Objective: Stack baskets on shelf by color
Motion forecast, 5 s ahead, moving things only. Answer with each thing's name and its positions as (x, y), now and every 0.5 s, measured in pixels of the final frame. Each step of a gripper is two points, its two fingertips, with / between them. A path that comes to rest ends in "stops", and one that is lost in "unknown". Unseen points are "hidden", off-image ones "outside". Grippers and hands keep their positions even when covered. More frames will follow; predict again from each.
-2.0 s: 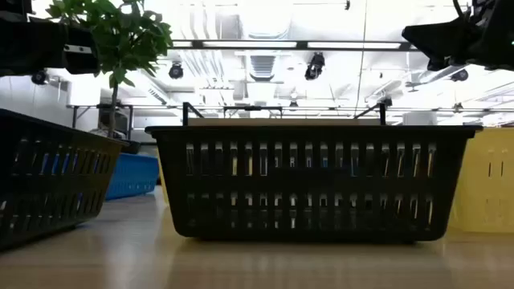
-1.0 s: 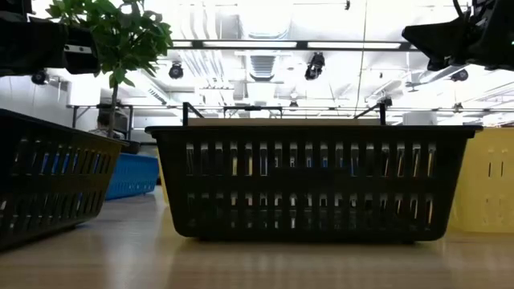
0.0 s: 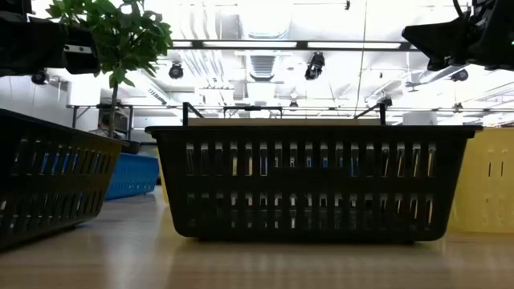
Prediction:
blue slotted plastic basket: (104, 175) (104, 175) (104, 175) (104, 175) (104, 175) (104, 175) (104, 175) (104, 175) (104, 175) (103, 175) (110, 159)
left gripper: (98, 50)/(95, 58) (95, 39)/(92, 50) (93, 28)/(90, 40) (95, 11)/(88, 21) (106, 21)/(96, 27) (121, 48)/(110, 51) (124, 69)/(111, 67) (75, 127)/(64, 124) (76, 153)/(58, 150) (73, 163)/(61, 162) (80, 154)/(74, 154)
right gripper: (402, 35)/(406, 29) (398, 47)/(401, 39) (398, 47)/(401, 39) (392, 41)/(396, 33) (391, 33)/(394, 24) (391, 21)/(395, 13) (392, 12)/(396, 4) stops

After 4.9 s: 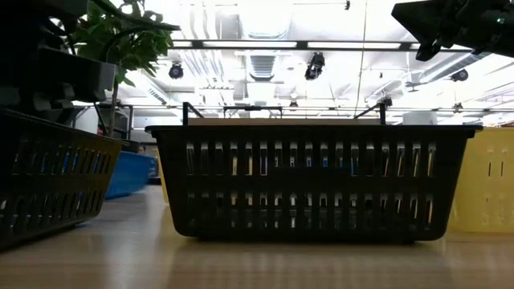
blue slotted plastic basket: (102, 174) (141, 98) (226, 14) (240, 40) (247, 61) (244, 75) (241, 90) (240, 99) stops
left gripper: (71, 171)/(64, 171) (118, 84)/(112, 85) outside outside (244, 63)/(240, 65) (241, 77)/(237, 79) (237, 91)/(233, 92) (237, 96)/(233, 98) (237, 83)/(233, 86) (231, 39)/(228, 43) outside
right gripper: (391, 14)/(395, 6) (391, 14)/(394, 6) (391, 14)/(394, 6) (391, 15)/(394, 7) (390, 15)/(394, 7) (390, 16)/(394, 8) (390, 16)/(394, 8) (390, 16)/(394, 8) (390, 17)/(394, 9) (385, 15)/(390, 7) (331, 34)/(335, 29)

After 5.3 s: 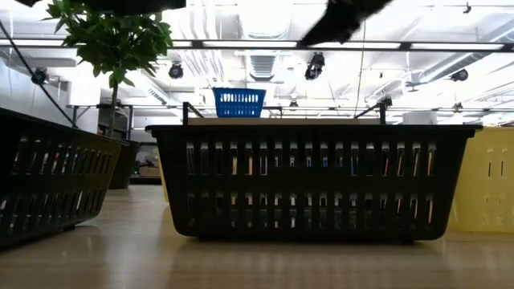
blue slotted plastic basket: (239, 103) (235, 103) (230, 103) (222, 104) (219, 104) stops
right gripper: (299, 46)/(302, 43) (277, 74)/(280, 72) (256, 102)/(259, 101) (246, 104)/(249, 104) (243, 102)/(247, 103) (247, 96)/(250, 97) (244, 67)/(248, 70) (235, 69)/(239, 72) (240, 91)/(244, 95) (208, 106)/(219, 116) (194, 140)/(204, 154)

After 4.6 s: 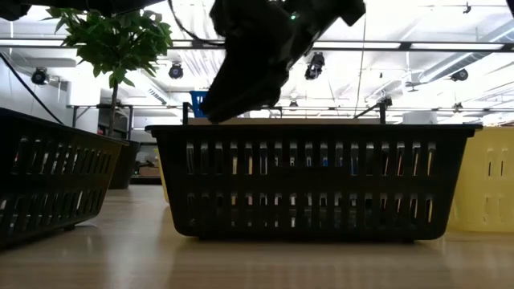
yellow slotted plastic basket: (210, 177) (210, 177) (219, 134) (228, 92) (237, 50) (260, 57) (282, 65) (282, 92) (280, 100) stops
right gripper: (200, 108)/(212, 120) (193, 149)/(202, 162) (206, 100)/(214, 110) (218, 52)/(225, 57) (231, 3)/(236, 5) (251, 24)/(255, 26) (271, 44)/(275, 46) (270, 79)/(273, 81) (268, 89)/(271, 92) (268, 93)/(271, 95) (267, 96)/(270, 99)

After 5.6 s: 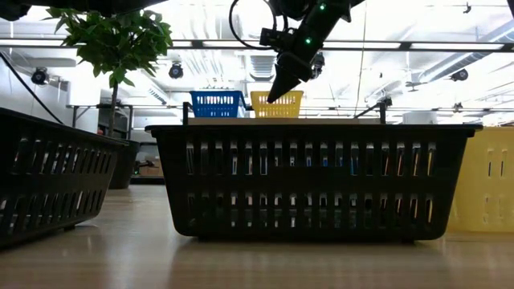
blue slotted plastic basket: (323, 177) (323, 177) (323, 177) (323, 177) (323, 177) (323, 177) (323, 177) (323, 177) (331, 141) (318, 74) (253, 14)
right gripper: (267, 100)/(270, 103) (262, 81)/(266, 84) (265, 62)/(269, 65) (297, 44)/(302, 47) (349, 84)/(361, 83) (381, 140)/(400, 139) (385, 160)/(405, 160) (385, 170)/(397, 170) (363, 134)/(369, 135) (342, 93)/(347, 96) outside

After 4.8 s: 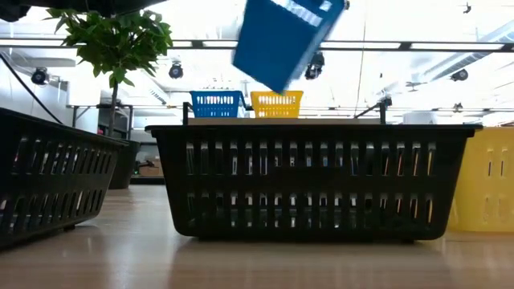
blue slotted plastic basket: (288, 29) (236, 19) (215, 31) (222, 61) (224, 76) (222, 91) (222, 100) stops
right gripper: outside outside (206, 18)/(209, 21) (214, 56)/(217, 59) (218, 71)/(221, 73) (218, 72)/(221, 75) (218, 72)/(222, 75) outside outside outside outside

